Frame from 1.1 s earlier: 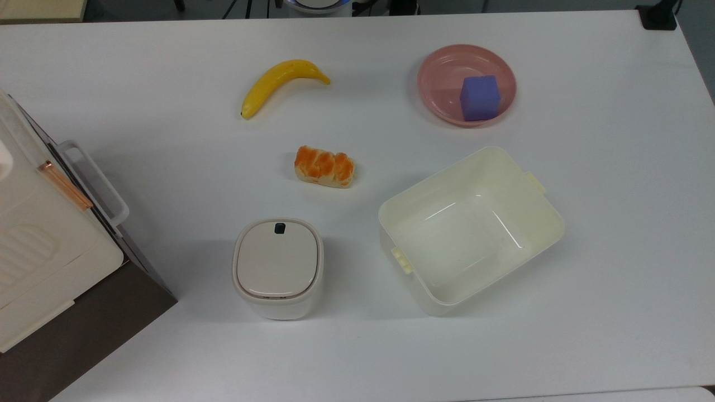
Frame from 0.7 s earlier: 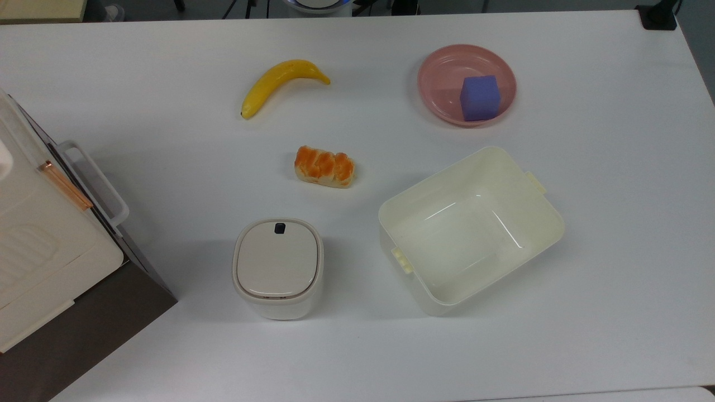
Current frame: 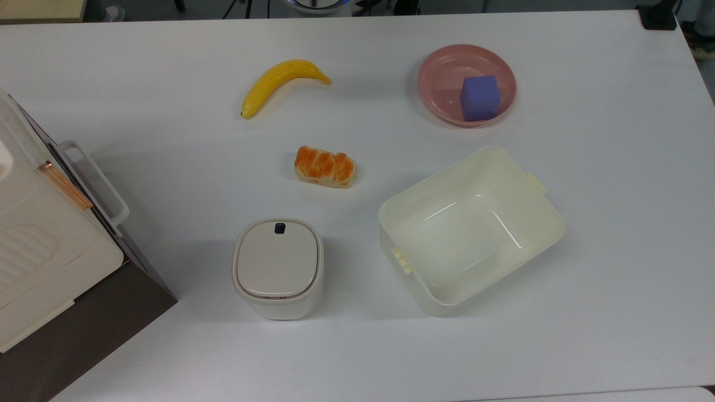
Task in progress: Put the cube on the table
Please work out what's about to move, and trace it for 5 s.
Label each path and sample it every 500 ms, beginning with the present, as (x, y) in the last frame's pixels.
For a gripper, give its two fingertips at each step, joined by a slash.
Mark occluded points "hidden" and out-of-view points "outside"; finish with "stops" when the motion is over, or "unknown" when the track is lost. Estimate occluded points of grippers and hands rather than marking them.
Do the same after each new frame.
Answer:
purple cube: (480, 98) (480, 98) (480, 98) (480, 98) (482, 98) (485, 98) (478, 98) (474, 97) (474, 97) (453, 99) (415, 103)
gripper: (246, 0)/(311, 4) (336, 11)/(398, 6) (402, 31)/(459, 21) (443, 58)/(493, 54) (450, 71)/(496, 67) (463, 91)/(506, 86) (465, 89)/(509, 85) (465, 83)/(509, 79) (461, 88)/(502, 85) (467, 84)/(491, 81) (411, 92)/(436, 90)

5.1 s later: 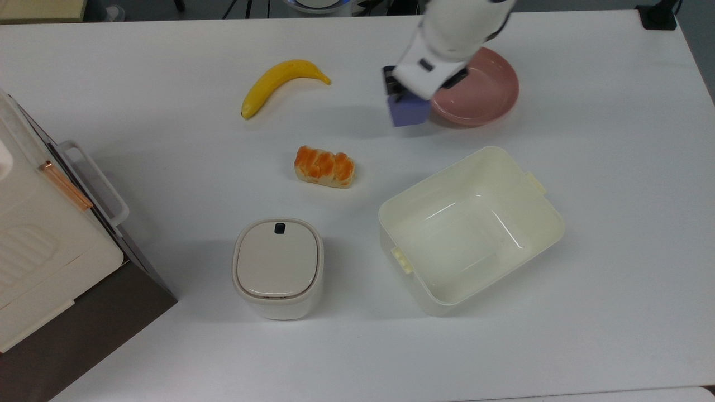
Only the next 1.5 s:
purple cube: (409, 104) (357, 120) (343, 124) (343, 124)
gripper: (399, 96)/(425, 94) (334, 101)/(384, 98) (287, 73)/(345, 76) unknown

